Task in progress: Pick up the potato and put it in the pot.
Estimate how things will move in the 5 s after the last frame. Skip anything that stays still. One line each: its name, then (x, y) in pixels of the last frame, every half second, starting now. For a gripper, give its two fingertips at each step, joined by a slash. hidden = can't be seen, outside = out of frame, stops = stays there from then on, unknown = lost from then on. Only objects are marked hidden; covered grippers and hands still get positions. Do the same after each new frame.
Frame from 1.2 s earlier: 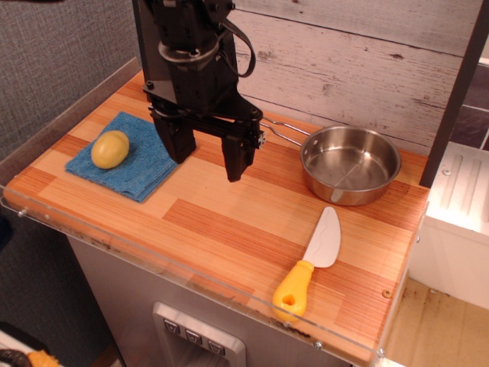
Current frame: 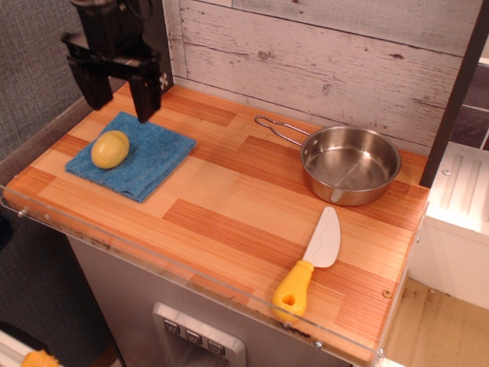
yellow potato: (110, 149) (110, 149) (110, 149) (109, 150) (106, 150) (112, 131) (175, 111) (298, 116) (330, 138) (332, 157) (342, 171)
black robot gripper: (98, 109)/(144, 122) (86, 125)/(130, 140) (70, 141)/(115, 156) (71, 155)/(115, 168) (78, 159)/(113, 169) (90, 140)/(124, 149) (154, 121)/(191, 129) (274, 128)/(314, 134) (307, 149)/(346, 157) (295, 150)/(344, 160) (243, 125)/(301, 137)

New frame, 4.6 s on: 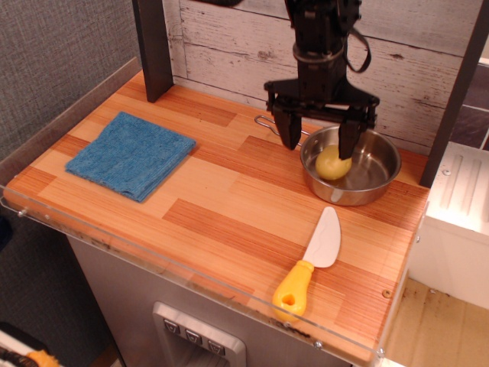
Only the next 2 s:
yellow potato: (334, 162) (340, 170) (334, 166) (328, 163) (322, 160)
black robot gripper: (291, 149)/(345, 159) (239, 126)/(297, 138) (221, 133)/(277, 145) (204, 139)/(257, 153) (186, 146)/(237, 160)

